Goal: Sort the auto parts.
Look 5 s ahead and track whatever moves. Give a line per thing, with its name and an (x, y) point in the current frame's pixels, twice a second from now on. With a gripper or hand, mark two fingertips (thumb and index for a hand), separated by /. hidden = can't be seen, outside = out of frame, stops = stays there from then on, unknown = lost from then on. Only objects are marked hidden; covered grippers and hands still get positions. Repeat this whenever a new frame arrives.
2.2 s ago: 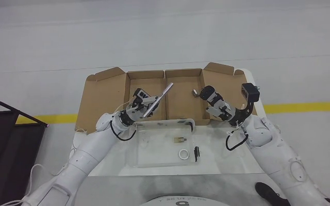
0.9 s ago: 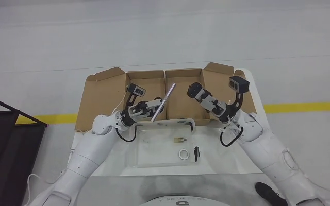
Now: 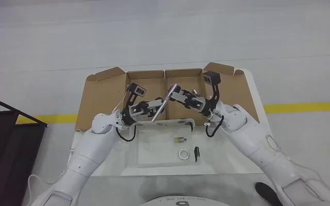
silver metal rod: (164, 103) (166, 104) (169, 103) (176, 100) (181, 97) (184, 94) (187, 92) (187, 94) (187, 98) (180, 95) (177, 94)
robot's left gripper: (164, 102)/(163, 102) (165, 103)/(165, 103) (165, 103)/(164, 103) (159, 105)/(142, 96) (159, 109)/(142, 101) stops
robot's right gripper: (173, 95)/(169, 90) (169, 92)/(169, 92) (171, 92)/(171, 92) (184, 88)/(183, 88) (188, 82)/(187, 82) (218, 67)/(218, 67) (198, 76)/(198, 76) (184, 94)/(185, 94) (187, 85)/(197, 84) (205, 85)/(208, 73) (214, 86)/(212, 75)

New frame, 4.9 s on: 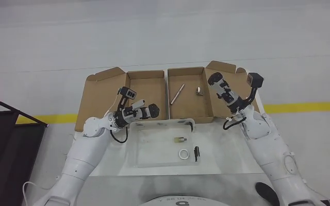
small beige and silver fitting: (180, 140) (180, 140) (180, 140) (180, 140) (180, 140) hidden hidden hidden (174, 138) (173, 136) (172, 132)
robot's left gripper: (159, 109)/(142, 101) (165, 120)/(168, 126) (137, 100)/(136, 112) (130, 99)/(128, 112) stops
robot's right gripper: (214, 86)/(212, 75) (214, 86)/(212, 75) (179, 121)/(185, 103) (171, 137)/(180, 113) (172, 145)/(176, 132) (172, 148)/(177, 133) (171, 148)/(177, 128) (174, 145)/(181, 126) (171, 147)/(177, 129) (171, 143)/(175, 132) (170, 135)/(170, 134)

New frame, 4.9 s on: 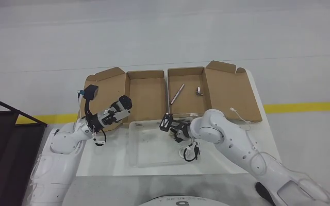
small beige and silver fitting: (172, 134) (170, 122) (180, 110) (181, 103) (168, 108) (153, 116) (179, 95) (188, 85) (162, 86) (158, 92) (151, 97)
robot's right gripper: (171, 136)/(171, 135) (164, 125)/(164, 124) (178, 106)/(178, 105) (185, 94)/(184, 94) (173, 99)/(172, 99) (147, 118)/(147, 118) (188, 84)/(187, 84) (193, 73)/(192, 73) (160, 84)/(161, 84) (156, 91)/(157, 91) (149, 92)/(157, 92)

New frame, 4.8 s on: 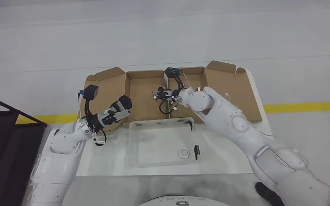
small beige and silver fitting: (155, 96) (144, 99) (147, 98) (152, 98) (156, 97) (157, 97) stops
robot's left gripper: (130, 99)/(128, 112) (130, 99)/(128, 112) (130, 99)/(128, 112) (132, 99)/(134, 117) (142, 103)/(150, 127) (136, 96)/(147, 123) (120, 85)/(134, 111) stops
robot's right gripper: (151, 92)/(156, 92) (147, 83)/(150, 83) (195, 86)/(182, 81) (211, 92)/(184, 81) (208, 94)/(182, 83) (177, 123)/(170, 111) (164, 129)/(169, 117) (167, 146)/(180, 130) (174, 151)/(192, 132) (180, 148)/(189, 139) (180, 151)/(188, 141)

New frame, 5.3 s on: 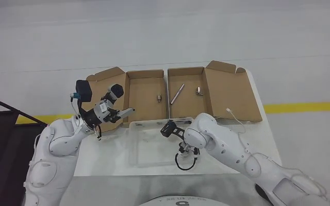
silver metal rod: (177, 94) (178, 94) (180, 96) (185, 98) (189, 100) stops
silver metal ring: (184, 153) (181, 153) (184, 144) (183, 144) (183, 144) (180, 140) (175, 132) (175, 131) (175, 124) (184, 110) (185, 110)
robot's right gripper: (179, 152)/(187, 142) (178, 151)/(185, 141) (179, 143)/(184, 138) (177, 146)/(186, 135) (177, 147)/(187, 137) (177, 142)/(182, 136) (170, 131)/(174, 127) (174, 128)/(176, 125) (174, 122)/(174, 118) (190, 105)/(182, 103) (192, 103)/(183, 102)

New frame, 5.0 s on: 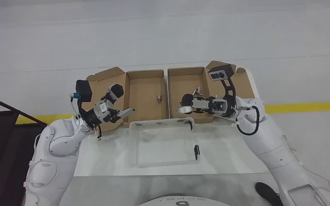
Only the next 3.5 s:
silver metal ring: (185, 110) (182, 92) (180, 74) (175, 65) (163, 75) (152, 87) (141, 90) (133, 93)
robot's right gripper: (192, 103)/(183, 102) (215, 60)/(199, 66) (205, 58)/(191, 62) (184, 61)/(178, 61) (164, 72)/(166, 74) (155, 83)/(157, 85) (152, 72)/(153, 74) (204, 75)/(187, 73)

